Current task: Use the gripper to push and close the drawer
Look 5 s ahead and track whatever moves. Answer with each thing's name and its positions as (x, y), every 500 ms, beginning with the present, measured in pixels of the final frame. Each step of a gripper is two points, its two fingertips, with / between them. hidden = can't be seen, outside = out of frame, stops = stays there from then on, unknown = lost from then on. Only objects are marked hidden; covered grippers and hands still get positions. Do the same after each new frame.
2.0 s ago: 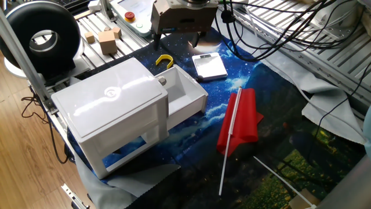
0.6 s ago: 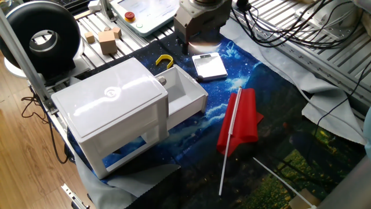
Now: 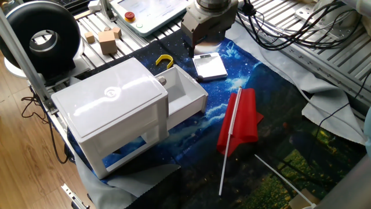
gripper: (193, 54)/(222, 39) (194, 56)/(222, 40) (195, 57)/(222, 40) (195, 58)/(222, 41) (193, 58)/(219, 42) (193, 57)/(219, 39) (187, 54)/(213, 38) (195, 55)/(220, 35) (197, 58)/(222, 39) (200, 57)/(225, 37) (200, 56)/(224, 37)

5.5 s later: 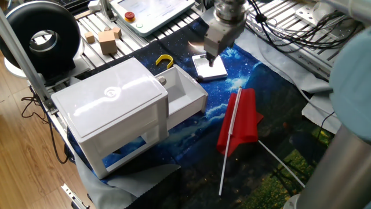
white plastic drawer: (162, 103) (162, 103) (162, 103) (162, 103) (162, 103) (162, 103) (162, 103) (161, 104) (156, 106) (154, 107) (152, 109)
gripper: (212, 66)/(231, 49) (208, 72)/(229, 58) (209, 73)/(231, 60) (211, 72)/(233, 58) (203, 72)/(226, 59) (198, 75)/(222, 61) (194, 75)/(219, 62) (189, 75)/(214, 63) (184, 76)/(209, 64) (180, 77)/(206, 65) (188, 70)/(212, 55)

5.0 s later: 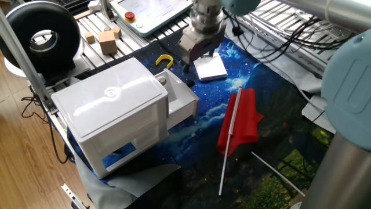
white plastic drawer: (152, 109) (152, 109) (152, 109) (152, 109) (146, 112) (137, 117) (131, 121) (126, 124) stops
gripper: (188, 70)/(212, 55) (193, 66)/(215, 51) (190, 73)/(212, 58) (186, 80)/(208, 65) (176, 85)/(199, 71) (166, 88)/(191, 75) (158, 89)/(184, 79) (155, 90)/(181, 80) (159, 87)/(184, 76) (156, 85)/(180, 75) (153, 84)/(177, 75)

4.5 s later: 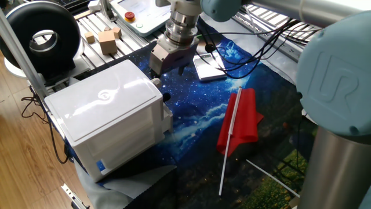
gripper: (155, 85)/(180, 75) (153, 84)/(177, 74) (173, 76)/(195, 62) (180, 72)/(202, 56) (179, 69)/(201, 54) (174, 65)/(197, 50) (155, 66)/(180, 53) (145, 78)/(171, 66) (147, 85)/(173, 73) (152, 87)/(177, 74) (151, 90)/(177, 78)

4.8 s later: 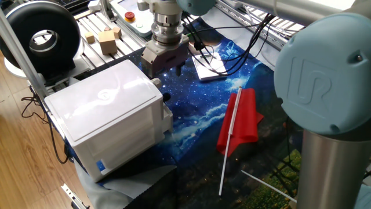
white plastic drawer: (126, 124) (123, 125) (120, 126) (117, 128) (115, 130) stops
gripper: (152, 89)/(178, 76) (150, 91)/(176, 79) (147, 91)/(173, 82) (143, 92)/(170, 83) (140, 92)/(167, 85) (151, 88)/(175, 78) (163, 66)/(184, 51) (164, 48)/(188, 34) (168, 47)/(195, 34) (171, 48)/(199, 35) (172, 48)/(200, 36)

